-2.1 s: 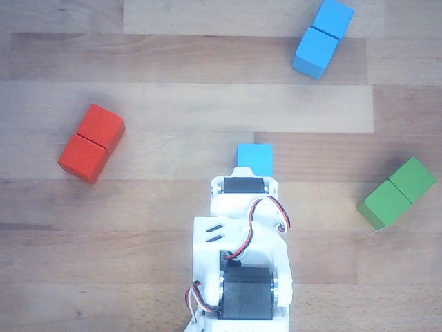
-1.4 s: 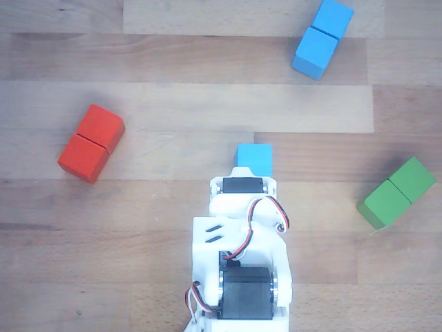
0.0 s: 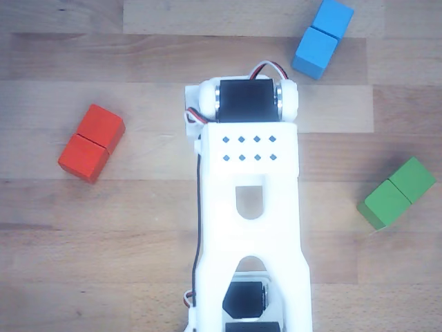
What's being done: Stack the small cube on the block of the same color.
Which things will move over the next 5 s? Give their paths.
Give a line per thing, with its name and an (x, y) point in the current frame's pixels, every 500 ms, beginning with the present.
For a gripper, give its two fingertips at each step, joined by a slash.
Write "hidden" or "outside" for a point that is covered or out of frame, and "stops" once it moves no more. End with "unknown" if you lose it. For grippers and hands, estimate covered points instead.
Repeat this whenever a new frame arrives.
robot gripper: (244, 116)/(247, 123) (244, 116)/(253, 131) (243, 116)/(259, 138) (241, 120)/(264, 146) (238, 133)/(266, 156) (235, 149)/(269, 163) (233, 157)/(271, 166) (235, 159)/(271, 166) (238, 157)/(271, 163) (252, 125)/(285, 133) (288, 56)/(321, 67)

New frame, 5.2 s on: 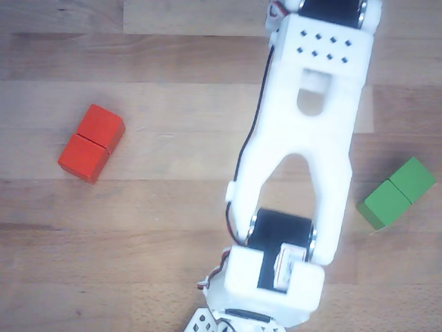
robot gripper: (302, 28)/(336, 40) (303, 27)/(336, 38) (302, 31)/(336, 42) (296, 28)/(336, 42) (330, 37)/(369, 59) (340, 31)/(377, 57) (314, 36)/(335, 61) (260, 92)/(261, 106) (244, 152)/(244, 160) (243, 166)/(243, 172) (243, 169)/(243, 176)

